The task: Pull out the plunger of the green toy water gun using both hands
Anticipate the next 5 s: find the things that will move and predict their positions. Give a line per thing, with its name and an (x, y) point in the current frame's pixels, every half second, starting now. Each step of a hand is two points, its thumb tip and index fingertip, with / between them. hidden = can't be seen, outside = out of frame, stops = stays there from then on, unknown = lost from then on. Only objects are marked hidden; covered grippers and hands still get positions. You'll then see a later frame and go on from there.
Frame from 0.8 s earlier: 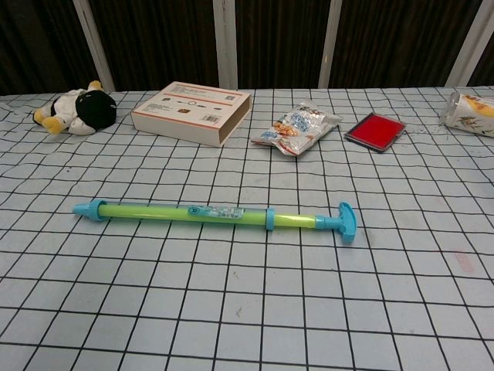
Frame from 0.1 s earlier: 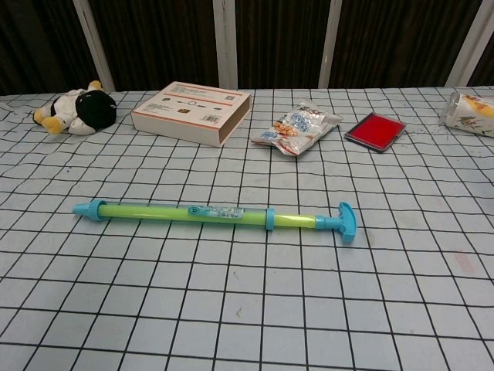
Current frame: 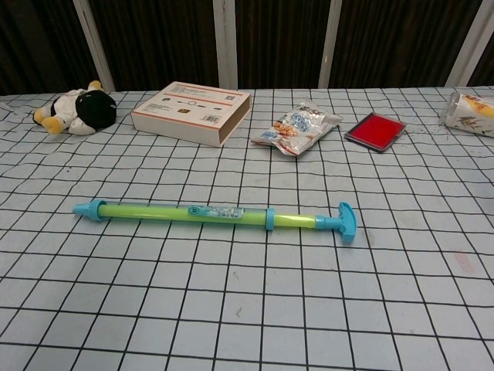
green and blue toy water gun: (216, 216) (216, 216) (216, 216) (216, 216) (216, 216) (216, 216) (217, 218) (223, 215) (229, 212) (233, 212) (234, 214)
left robot hand: outside outside outside outside outside outside outside outside (53, 217)/(73, 166) (102, 224)/(115, 188) (124, 229)/(131, 202)
right robot hand: outside (487, 216)/(456, 149) (381, 232)/(362, 182) (326, 231)/(317, 197) (321, 232)/(317, 205) (324, 231)/(325, 215) (328, 230)/(330, 216) (335, 222)/(337, 209) (342, 215)/(343, 202) (346, 220)/(347, 206) (347, 223)/(349, 209)

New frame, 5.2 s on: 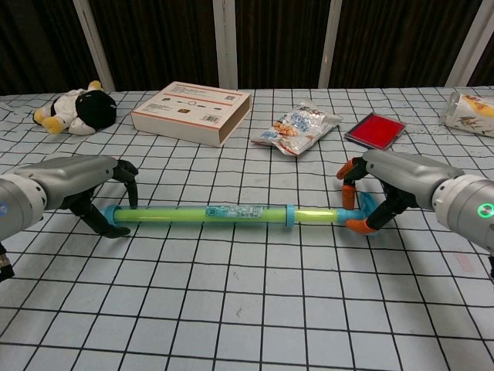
green and blue toy water gun: (235, 214) (237, 213) (236, 208) (237, 199) (244, 186) (252, 180) (262, 179) (269, 179) (267, 182) stops
left robot hand: (128, 231)/(134, 208) (128, 228)/(129, 208) (117, 224)/(115, 207) (94, 215)/(92, 198) (72, 203)/(70, 186) (61, 199)/(59, 182) (63, 203)/(60, 186) (63, 203)/(61, 186) (63, 220)/(93, 144) (30, 221)/(59, 134) outside
right robot hand: (347, 223)/(349, 209) (350, 221)/(352, 207) (362, 213)/(365, 199) (389, 205)/(392, 191) (426, 193)/(429, 179) (454, 186)/(457, 171) (473, 180)/(475, 165) (486, 179)/(488, 164) outside outside outside

